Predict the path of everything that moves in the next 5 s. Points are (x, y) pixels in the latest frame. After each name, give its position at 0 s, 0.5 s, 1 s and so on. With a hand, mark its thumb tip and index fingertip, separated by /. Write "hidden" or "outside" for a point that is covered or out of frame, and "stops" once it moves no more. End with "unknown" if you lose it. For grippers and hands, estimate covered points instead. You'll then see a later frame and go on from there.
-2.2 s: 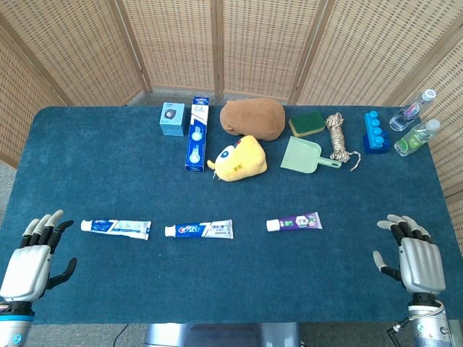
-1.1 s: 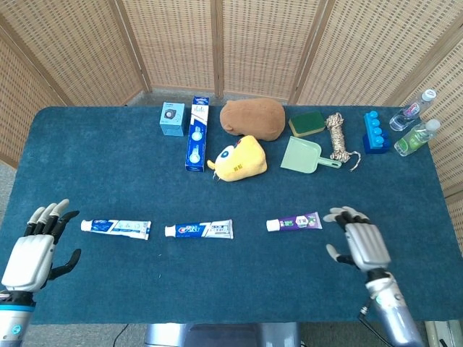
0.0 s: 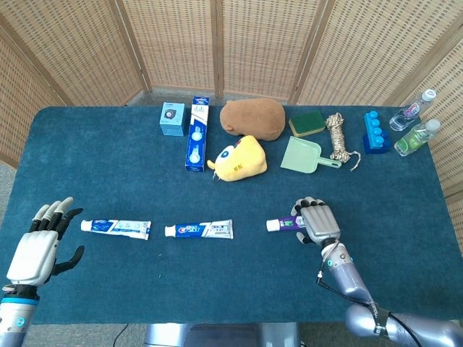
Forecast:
purple toothpaste tube: (294, 223) (294, 223) (290, 224) (288, 224) (292, 228) (293, 233) (286, 237) (277, 239) (266, 238) (260, 238) (257, 238)
left robot hand: (82, 247)/(82, 210) (80, 247)/(79, 210) (75, 248)/(73, 210) (75, 249)/(73, 210) (93, 246)/(95, 208) (128, 238)/(136, 204) (165, 230)/(176, 199) (197, 224)/(211, 197) (216, 227)/(233, 203) (223, 230)/(243, 206) (229, 230)/(247, 208)
right robot hand: (299, 234)/(293, 214) (297, 233)/(292, 215) (291, 231)/(288, 217) (288, 229)/(287, 216) (292, 231)/(291, 218) (291, 236)/(291, 222) (284, 240)/(284, 225) (276, 242)/(276, 227) (264, 240)/(265, 225) (258, 240)/(259, 226) (256, 239)/(257, 225)

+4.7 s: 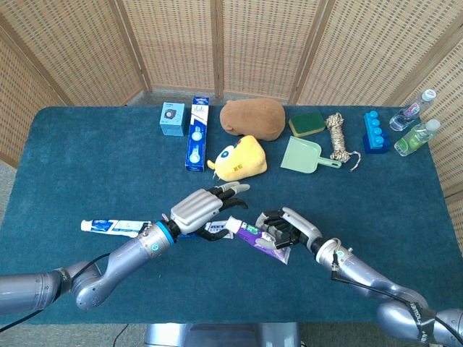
purple toothpaste tube: (258, 239) (256, 237) (257, 238) (260, 239) (260, 238) (260, 242) (261, 242) (266, 240) (273, 237) (277, 226) (281, 212)
left robot hand: (227, 231)/(247, 207) (231, 229)/(247, 209) (230, 228)/(246, 207) (232, 226)/(244, 210) (232, 224)/(249, 206) (233, 226)/(247, 210) (233, 227)/(244, 214) (234, 227)/(244, 215) (233, 227)/(240, 218) (231, 228)/(235, 222) (227, 231)/(233, 223)
right robot hand: (257, 241)/(258, 226) (255, 239)/(256, 225) (256, 240)/(257, 226) (259, 241)/(260, 227) (258, 240)/(260, 225) (258, 244)/(259, 228) (261, 243)/(262, 227) (266, 243)/(267, 227) (273, 239)/(272, 224) (277, 226)/(276, 214) (280, 212)/(280, 201)

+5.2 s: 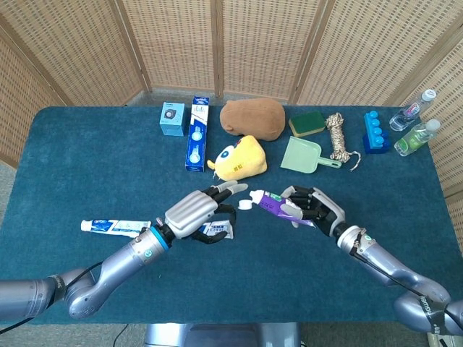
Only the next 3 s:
purple toothpaste tube: (282, 207) (284, 212) (286, 221) (291, 227) (302, 226) stops
left robot hand: (226, 233)/(232, 223) (195, 228)/(203, 215) (121, 228)/(128, 211) (56, 257)/(59, 238) (59, 259)/(61, 240) (58, 261)/(61, 237) (54, 268)/(56, 240)
right robot hand: (281, 207)/(282, 196) (283, 212)/(284, 201) (284, 221)/(285, 211) (289, 227)/(291, 216) (303, 226)/(303, 216) (318, 223)/(316, 206) (341, 229)/(340, 208)

